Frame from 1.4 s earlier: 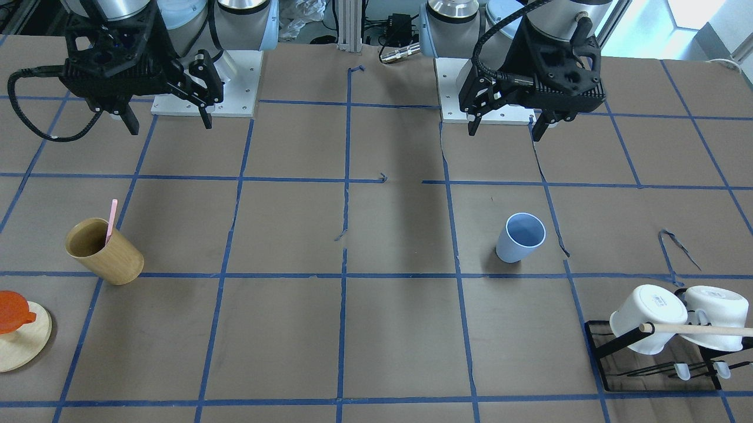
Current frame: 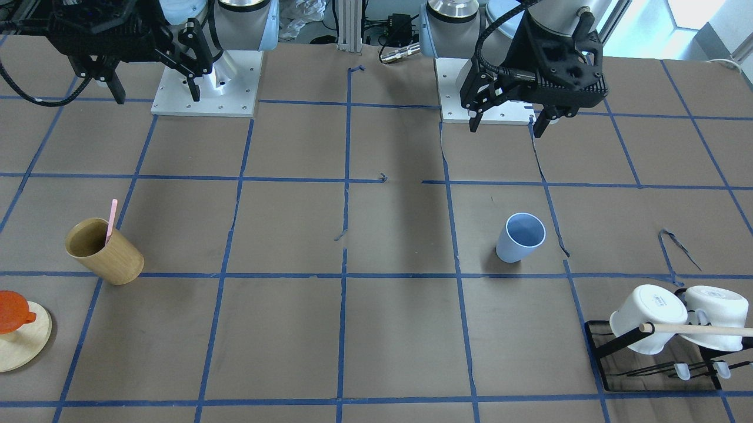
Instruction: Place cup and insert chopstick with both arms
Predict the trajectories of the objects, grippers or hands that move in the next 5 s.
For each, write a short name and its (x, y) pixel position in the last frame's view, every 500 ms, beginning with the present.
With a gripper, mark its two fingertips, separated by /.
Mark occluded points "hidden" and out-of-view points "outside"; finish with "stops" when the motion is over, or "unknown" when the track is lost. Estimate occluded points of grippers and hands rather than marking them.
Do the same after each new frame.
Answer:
light blue cup: (520, 237) (520, 237) (520, 237) (520, 237) (519, 237) (518, 237) (512, 243) (501, 254) (457, 268) (404, 284) (351, 299)
pink chopstick: (109, 235) (109, 235) (109, 235) (109, 235) (109, 235) (109, 235) (109, 235) (108, 235) (101, 227) (91, 216) (81, 206)
robot's left gripper: (532, 133)/(475, 129) (533, 132)/(475, 128) (531, 138)/(474, 134) (512, 178)/(464, 176) (528, 222)/(486, 220) (523, 227)/(485, 226) (507, 230)/(496, 230) (494, 246)/(492, 246) (418, 263)/(416, 263) (347, 282)/(345, 282) (336, 290)/(332, 290)
robot's right gripper: (197, 98)/(128, 100) (181, 130)/(115, 130) (148, 154)/(86, 164) (153, 176)/(103, 204) (146, 183)/(111, 221) (123, 192)/(103, 233) (121, 203)/(109, 230) (114, 217)/(112, 221) (99, 218)/(97, 222) (64, 191)/(59, 195) (70, 183)/(63, 187)

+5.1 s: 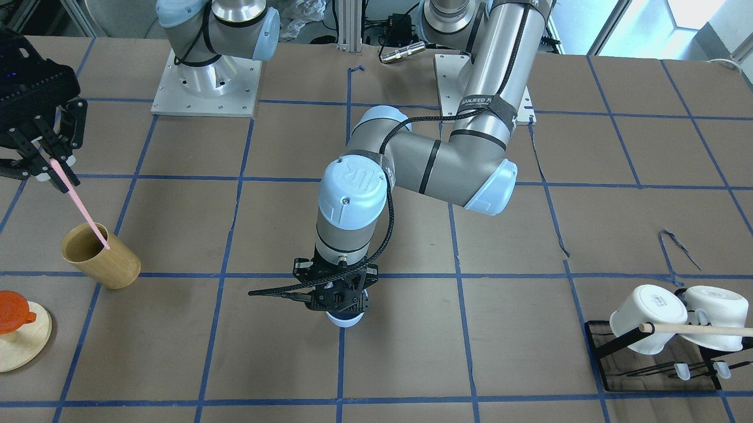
pink chopstick: (80, 204) (145, 211) (204, 219) (252, 233) (299, 247) (334, 257) (339, 263) (334, 274) stops
robot's left gripper: (339, 290)/(328, 289) (387, 263)/(337, 259) (470, 162)/(413, 154) (511, 127)/(456, 124) (515, 119)/(461, 117) stops
robot's right gripper: (73, 183)/(67, 187) (112, 189)/(106, 193) (216, 202)/(210, 205) (306, 207)/(300, 209) (323, 234)/(317, 236) (337, 249)/(331, 251) (337, 262)/(332, 263) (337, 264)/(330, 266) (335, 261)/(287, 270) (242, 225)/(190, 234) (217, 178)/(160, 186)

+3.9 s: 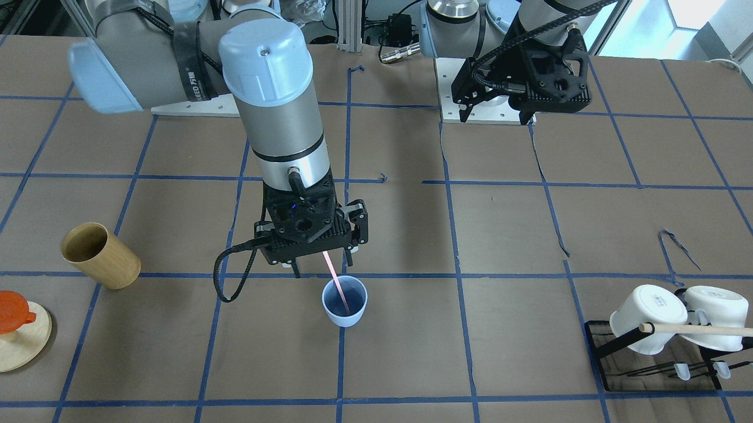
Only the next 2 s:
robot's right gripper: (342, 263)/(303, 271) (256, 238)/(205, 246) (219, 182)/(163, 189) (211, 173)/(148, 179) (209, 163)/(144, 168)

